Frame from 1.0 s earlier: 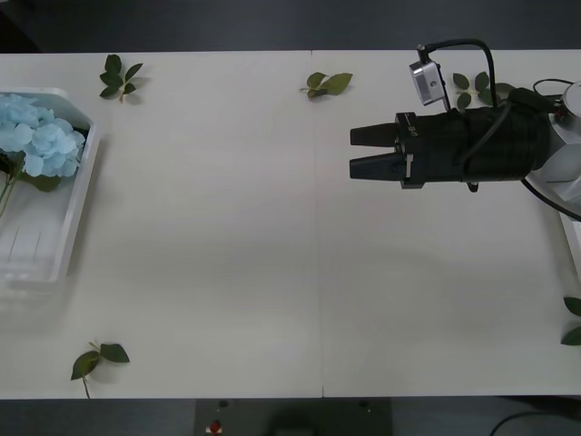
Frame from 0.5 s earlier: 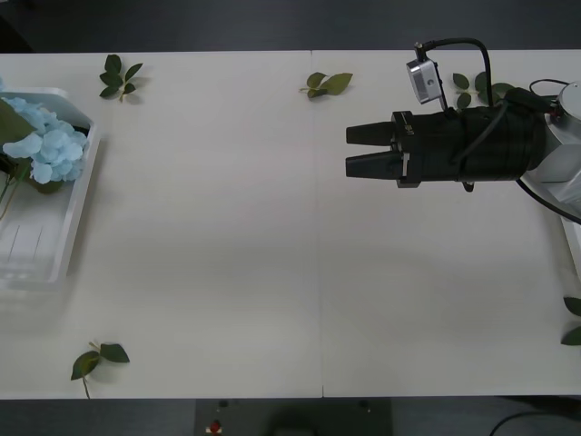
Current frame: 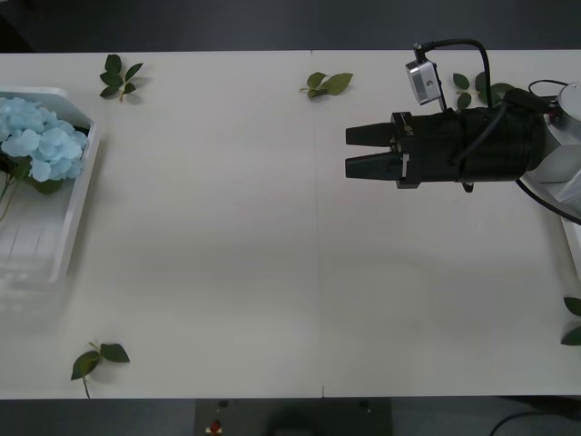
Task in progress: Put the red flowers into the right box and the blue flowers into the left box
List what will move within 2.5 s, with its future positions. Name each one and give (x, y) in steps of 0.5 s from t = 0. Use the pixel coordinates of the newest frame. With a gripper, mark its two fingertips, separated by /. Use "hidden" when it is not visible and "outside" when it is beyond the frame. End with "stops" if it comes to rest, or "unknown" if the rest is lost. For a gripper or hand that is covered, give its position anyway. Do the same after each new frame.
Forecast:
robot's left gripper: outside outside (42, 218)/(52, 171) (128, 197)/(140, 152) (113, 186)/(129, 131) (116, 177)/(132, 118)

